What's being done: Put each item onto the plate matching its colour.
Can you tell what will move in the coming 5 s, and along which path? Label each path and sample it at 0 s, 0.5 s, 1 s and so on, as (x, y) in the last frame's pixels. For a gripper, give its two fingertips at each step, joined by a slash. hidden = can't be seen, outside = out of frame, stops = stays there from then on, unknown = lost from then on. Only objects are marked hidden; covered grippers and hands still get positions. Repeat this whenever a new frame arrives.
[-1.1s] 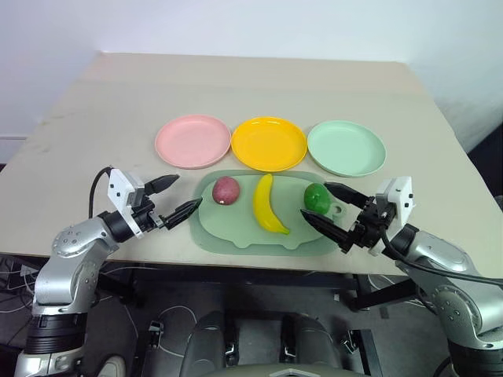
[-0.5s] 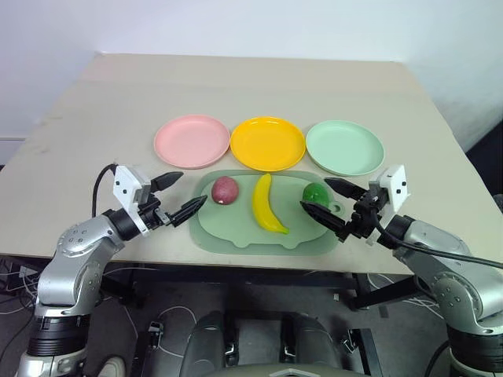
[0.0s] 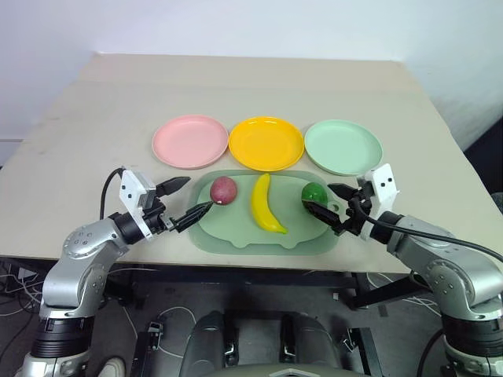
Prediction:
green lime: (314, 197) (320, 193) (323, 170) (331, 147) (329, 148) (327, 149) (327, 149) (328, 149) (327, 149) (326, 148) hidden
yellow banana: (263, 207) (263, 207) (258, 206) (256, 206) (253, 206) (252, 206) (250, 206) (248, 206) (243, 191) (254, 158) (253, 131)
round reddish fruit: (223, 190) (223, 190) (218, 191) (216, 192) (212, 192) (212, 192) (212, 192) (212, 192) (202, 192) (217, 194) (234, 196)
left gripper: (191, 178)/(214, 202) (190, 182)/(212, 204) (188, 181)/(211, 205) (188, 178)/(213, 200) (187, 177)/(213, 200) (186, 177)/(211, 200) (184, 178)/(209, 201) (182, 180)/(207, 202) (182, 181)/(207, 203) stops
right gripper: (302, 200)/(327, 185) (303, 197)/(328, 186) (305, 177)/(329, 167) (314, 153)/(335, 143) (311, 152)/(334, 142) (295, 162)/(322, 152) (265, 184)/(289, 173) (234, 207)/(256, 194) (236, 202)/(251, 191) (245, 169)/(262, 159) (242, 142)/(261, 130)

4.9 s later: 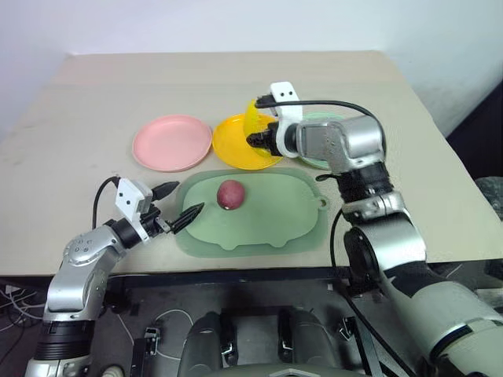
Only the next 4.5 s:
green lime: hidden (323, 147) hidden hidden (332, 152) stops
yellow banana: (255, 129) (245, 141) (246, 143) (244, 145) (248, 145) stops
round reddish fruit: (230, 195) (250, 200) (246, 199) (233, 196) (251, 197) (253, 192) (252, 190) (247, 186) (212, 162) (178, 144)
left gripper: (180, 182)/(205, 203) (174, 184)/(200, 204) (190, 177)/(216, 198) (210, 177)/(235, 200) (221, 181)/(246, 200) (235, 177)/(257, 198) (247, 175)/(268, 193) (244, 171)/(263, 187) (207, 151)/(226, 159) (172, 138)/(192, 137)
right gripper: (246, 139)/(265, 127) (228, 152)/(245, 140) (221, 136)/(246, 124) (250, 183)/(269, 153) (273, 202)/(290, 170) (288, 206)/(306, 176) (296, 205)/(316, 177) (300, 202)/(322, 175) (294, 200)/(316, 174) (288, 197)/(308, 171)

